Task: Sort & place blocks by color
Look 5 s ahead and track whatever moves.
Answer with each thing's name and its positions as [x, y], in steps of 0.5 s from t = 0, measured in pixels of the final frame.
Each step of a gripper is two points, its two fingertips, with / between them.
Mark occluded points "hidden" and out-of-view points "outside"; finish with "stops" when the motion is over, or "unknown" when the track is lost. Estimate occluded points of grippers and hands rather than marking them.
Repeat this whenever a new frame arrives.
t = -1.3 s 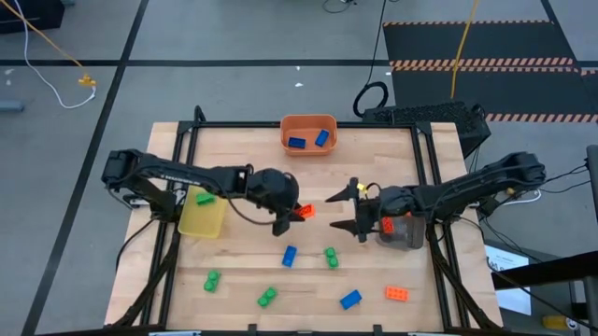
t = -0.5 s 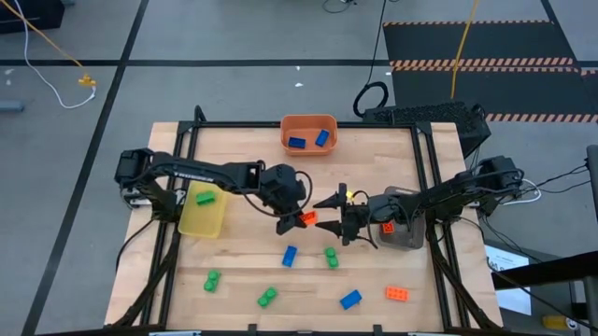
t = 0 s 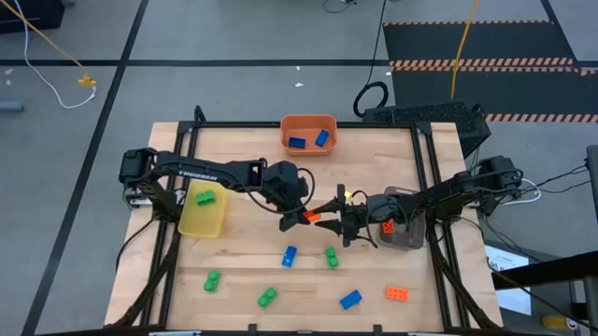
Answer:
orange block: [311, 216] [331, 206] [351, 196] [371, 186] [386, 212] [395, 217] [405, 219] hidden hidden [411, 220] [411, 220]
robot's left gripper: [309, 216]/[309, 223] [309, 215]/[309, 223] [297, 200]/[296, 213] [295, 201]/[294, 216] [294, 204]/[293, 218] [293, 205]/[293, 220] [293, 210]/[292, 225] [293, 214]/[292, 230] [283, 228]/[283, 244] [288, 229]/[293, 242] [286, 234]/[295, 245]
robot's right gripper: [314, 221]/[312, 210] [313, 216]/[313, 211] [336, 192]/[337, 187] [374, 188]/[377, 183] [387, 217]/[388, 213] [402, 214]/[403, 210] [401, 216]/[403, 210] [399, 220]/[402, 211] [379, 224]/[376, 213] [361, 215]/[361, 198] [360, 212]/[360, 191]

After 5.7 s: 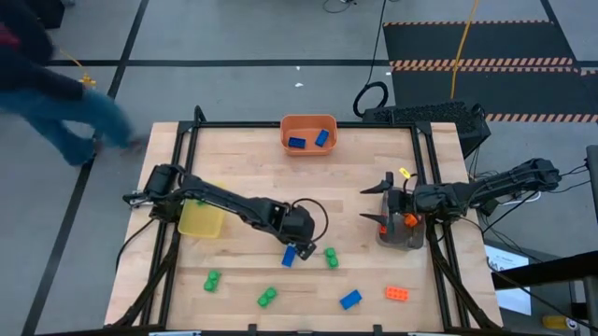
blue block: [290, 256] hidden hidden hidden hidden hidden hidden [306, 138] stops
robot's left gripper: [297, 236]/[306, 246] [283, 240]/[295, 249] [284, 250]/[295, 259] [293, 223]/[298, 230] [309, 161]/[313, 169] [300, 120]/[304, 127] [301, 111]/[310, 129] [311, 159]/[310, 178] [331, 216]/[324, 233] [338, 246]/[328, 262] [335, 251]/[324, 264]
robot's right gripper: [360, 213]/[361, 193] [361, 214]/[361, 194] [361, 214]/[361, 194] [361, 214]/[361, 194] [360, 212]/[362, 194] [359, 210]/[361, 191] [360, 206]/[362, 188] [360, 207]/[362, 188] [374, 193]/[377, 173] [376, 194]/[377, 175] [372, 197]/[373, 181]

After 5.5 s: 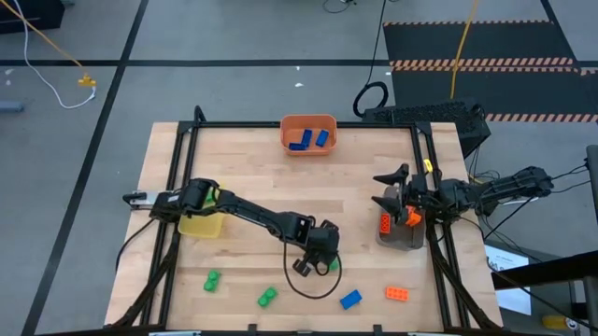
green block: [332, 259] [319, 244] hidden [263, 198] [223, 196] hidden hidden [206, 207] stops
robot's left gripper: [329, 252]/[324, 259] [313, 234]/[310, 241] [281, 203]/[281, 211] [255, 196]/[258, 203] [203, 198]/[208, 204] [193, 202]/[199, 208] [196, 198]/[208, 214] [253, 202]/[258, 218] [290, 193]/[292, 207] [298, 169]/[303, 183] [299, 161]/[303, 174]
robot's right gripper: [372, 197]/[374, 178] [375, 194]/[377, 174] [376, 189]/[381, 168] [376, 188]/[381, 168] [376, 188]/[380, 168] [376, 188]/[380, 169] [376, 188]/[380, 169] [364, 193]/[369, 174] [358, 220]/[358, 200] [385, 266]/[387, 247] [400, 304]/[405, 285]

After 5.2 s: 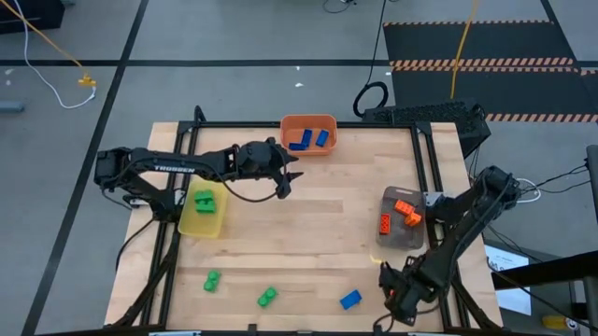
orange block: hidden [396, 293] hidden hidden hidden hidden hidden hidden hidden hidden [405, 234]
robot's left gripper: [299, 159]/[303, 172] [298, 158]/[303, 171] [298, 166]/[302, 179] [297, 174]/[301, 188] [296, 176]/[300, 189] [296, 176]/[300, 189] [296, 176]/[299, 190] [294, 177]/[298, 190] [294, 177]/[298, 190] [298, 180]/[302, 193] [299, 198]/[301, 212]
robot's right gripper: [403, 308]/[408, 288] [401, 304]/[404, 284] [398, 298]/[399, 283] [396, 280]/[396, 272] [411, 230]/[413, 222] [405, 229]/[407, 221] [402, 231]/[406, 219] [401, 233]/[405, 219] [387, 244]/[389, 230] [379, 251]/[378, 235] [363, 225]/[365, 210]

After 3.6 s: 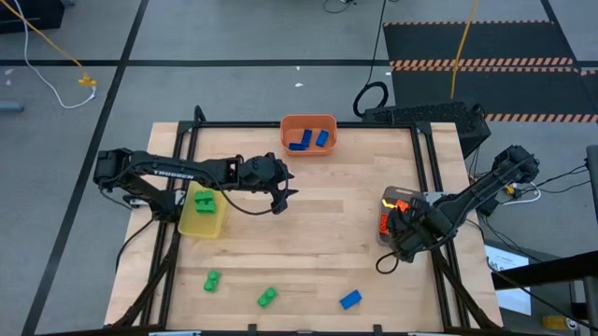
orange block: [384, 223] hidden hidden hidden hidden [395, 230] stops
robot's left gripper: [294, 177]/[298, 190] [294, 177]/[298, 190] [299, 184]/[302, 197] [297, 198]/[300, 213] [294, 200]/[296, 214] [295, 193]/[298, 207] [295, 194]/[298, 208] [294, 194]/[298, 208] [294, 194]/[298, 208] [292, 209]/[296, 223] [288, 218]/[293, 233]
robot's right gripper: [398, 234]/[403, 220] [386, 245]/[388, 230] [372, 250]/[372, 235] [363, 221]/[365, 206] [377, 220]/[380, 207] [383, 228]/[386, 215] [381, 235]/[383, 222] [365, 244]/[363, 229] [362, 268]/[358, 253] [358, 300]/[351, 279] [358, 306]/[350, 287]

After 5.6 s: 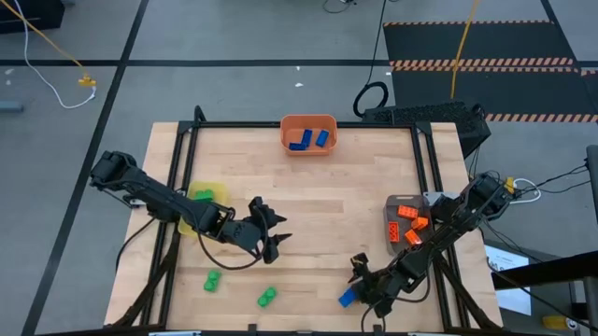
blue block: [349, 297] [347, 298] [345, 297] [345, 297] [345, 297] [346, 299] [345, 298] [328, 266] [318, 228] [316, 222] [316, 221]
robot's left gripper: [287, 220]/[292, 234] [287, 220]/[292, 234] [287, 222]/[291, 236] [287, 223]/[291, 237] [286, 224]/[291, 238] [286, 223]/[291, 238] [285, 223]/[290, 238] [290, 216]/[294, 232] [299, 212]/[304, 226] [310, 212]/[316, 224] [315, 213]/[321, 225]
robot's right gripper: [355, 298]/[349, 284] [354, 295]/[350, 288] [351, 290]/[348, 282] [353, 307]/[341, 290] [352, 306]/[338, 293] [352, 306]/[338, 295] [347, 303]/[341, 297] [329, 277]/[326, 269] [318, 225]/[320, 217] stops

